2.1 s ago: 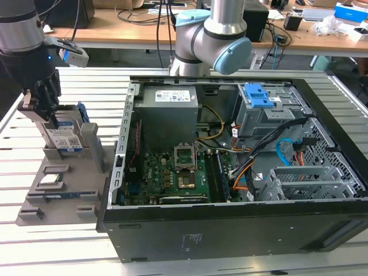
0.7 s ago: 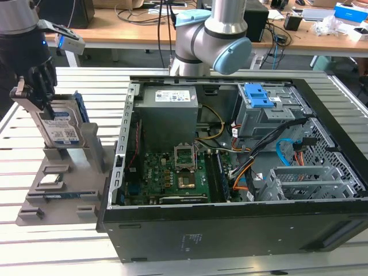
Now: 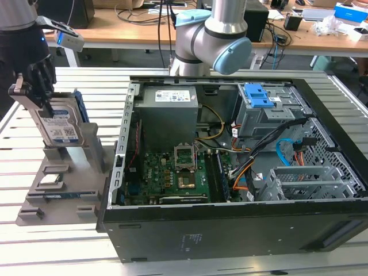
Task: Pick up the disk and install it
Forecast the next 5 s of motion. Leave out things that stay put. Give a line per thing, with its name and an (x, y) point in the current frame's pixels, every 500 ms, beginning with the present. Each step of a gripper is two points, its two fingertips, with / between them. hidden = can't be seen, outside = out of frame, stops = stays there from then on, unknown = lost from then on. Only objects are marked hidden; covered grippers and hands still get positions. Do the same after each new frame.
hard disk in blue caddy: (60, 120) (60, 118) (59, 117) (58, 115) (58, 113) (57, 111) (56, 109) (56, 108) (55, 106) (54, 104) (54, 102)
robot gripper: (46, 117)/(48, 112) (45, 115)/(47, 110) (44, 113)/(46, 108) (44, 111)/(46, 106) (43, 109)/(45, 104) (42, 107)/(44, 101) (41, 105)/(43, 99) (40, 103)/(43, 98) (40, 101)/(42, 96) (39, 99)/(41, 94) (38, 97)/(40, 92)

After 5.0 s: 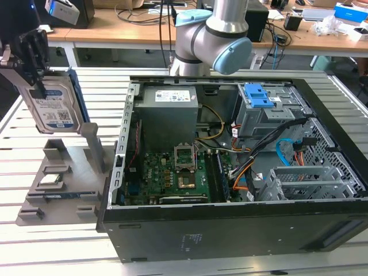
hard disk in blue caddy: (54, 102) (54, 101) (53, 99) (52, 97) (51, 94) (50, 91) (49, 89) (48, 85) (47, 82) (46, 78) (45, 74)
robot gripper: (38, 97)/(40, 92) (37, 95)/(39, 90) (36, 93)/(39, 89) (36, 91)/(38, 87) (34, 88)/(37, 84) (33, 85)/(36, 81) (32, 82)/(35, 78) (30, 79)/(33, 74) (29, 74)/(32, 70) (27, 70)/(30, 66) (25, 66)/(29, 62)

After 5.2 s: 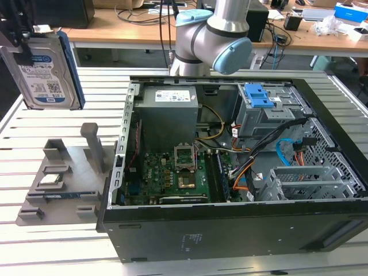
hard disk in blue caddy: (44, 72) (43, 69) (42, 65) (40, 62) (39, 57) (37, 53) (36, 49) (35, 45) (35, 45) (38, 45) (44, 45)
robot gripper: (25, 64)/(28, 60) (23, 60)/(26, 56) (21, 56)/(25, 52) (20, 52)/(23, 48) (18, 48)/(21, 44) (16, 43)/(20, 39) (13, 38)/(18, 34) (11, 33)/(16, 30) (11, 33)/(16, 30) (16, 33)/(20, 30) (23, 33)/(27, 30)

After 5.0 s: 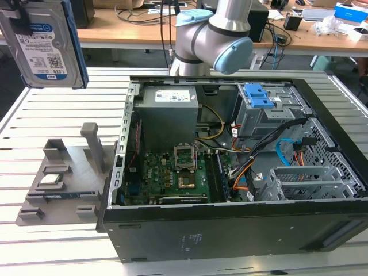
hard disk in blue caddy: (44, 45) (54, 45) (63, 45) (73, 45) (82, 45) (91, 45) (101, 46) (112, 46) (123, 46) (133, 46) (141, 46)
robot gripper: (23, 33)/(27, 30) (34, 34)/(38, 30) (45, 34)/(48, 30) (55, 34)/(59, 30) (66, 34)/(69, 30) (76, 35)/(79, 31) (86, 35)/(89, 31) (99, 35)/(102, 31) (111, 35)/(113, 31) (123, 36)/(124, 32) (131, 36)/(133, 32)

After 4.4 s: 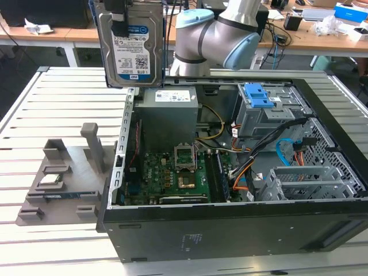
hard disk in blue caddy: (132, 46) (140, 46) (148, 46) (157, 46) (166, 47) (179, 47) (189, 47) (199, 47) (209, 47) (219, 47) (229, 48)
robot gripper: (121, 36)/(122, 32) (130, 36)/(131, 32) (139, 36)/(140, 32) (148, 36)/(149, 32) (157, 36)/(158, 32) (171, 37)/(172, 33) (183, 37)/(182, 33) (193, 37)/(192, 33) (203, 38)/(202, 34) (214, 38)/(212, 34) (224, 38)/(223, 34)

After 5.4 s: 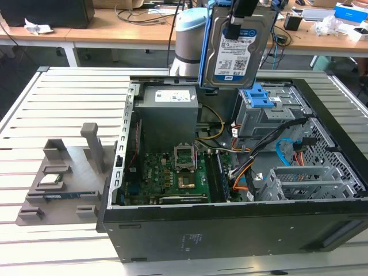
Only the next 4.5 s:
hard disk in blue caddy: (236, 48) (243, 48) (253, 48) (262, 48) (272, 48) (280, 49) (292, 49) (302, 49) (309, 49) (314, 49)
robot gripper: (232, 39)/(230, 34) (239, 39)/(237, 34) (250, 39)/(248, 35) (260, 39)/(258, 35) (271, 40)/(268, 36) (278, 40)/(276, 36) (291, 40)/(288, 36) (302, 41)/(299, 37) (310, 41)/(306, 37) (314, 41)/(311, 37)

